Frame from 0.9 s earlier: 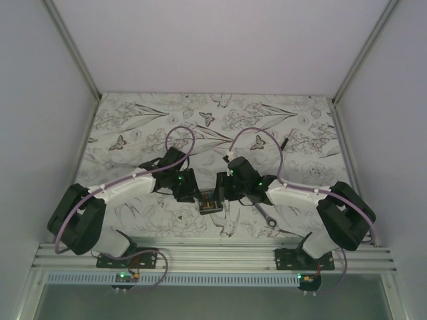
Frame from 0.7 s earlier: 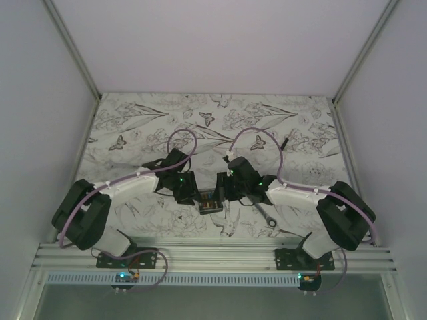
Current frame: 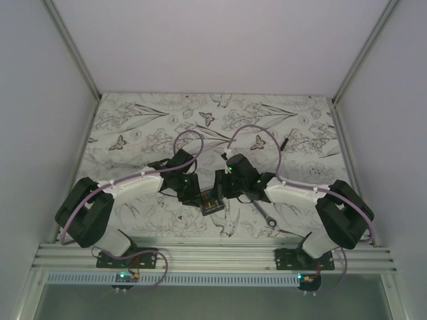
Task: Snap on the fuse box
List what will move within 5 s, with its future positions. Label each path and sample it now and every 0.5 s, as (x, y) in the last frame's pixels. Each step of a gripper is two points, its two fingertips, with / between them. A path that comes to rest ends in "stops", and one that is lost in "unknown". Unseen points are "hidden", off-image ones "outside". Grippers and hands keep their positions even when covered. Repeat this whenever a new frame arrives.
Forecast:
left gripper: (202, 202)/(199, 206) (202, 202)/(199, 206) (203, 203)/(199, 207) (203, 202)/(198, 207) (203, 201)/(198, 208) (204, 205)/(199, 212) (205, 207)/(199, 213) (202, 201)/(193, 208) (199, 196)/(191, 202) (201, 198)/(197, 201) (191, 182)/(193, 193)
right gripper: (219, 199)/(213, 191) (219, 199)/(213, 191) (217, 199)/(213, 193) (219, 201)/(214, 193) (221, 202)/(215, 193) (220, 207)/(217, 201) (217, 204)/(215, 200) (216, 195)/(213, 191) (215, 190)/(210, 187) (213, 194)/(210, 192) (230, 183)/(229, 173)

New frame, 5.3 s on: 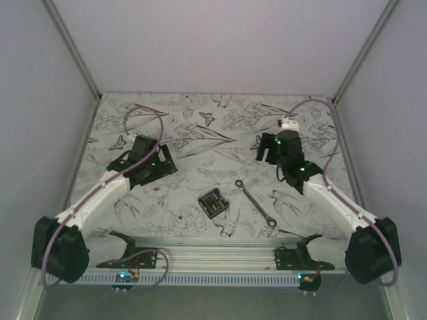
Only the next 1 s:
left gripper: (165, 145)/(176, 171) (99, 173)/(142, 175) (109, 161)/(143, 153)
right gripper: (258, 160)/(264, 134) (286, 175)/(327, 166) (282, 174)/(322, 164)

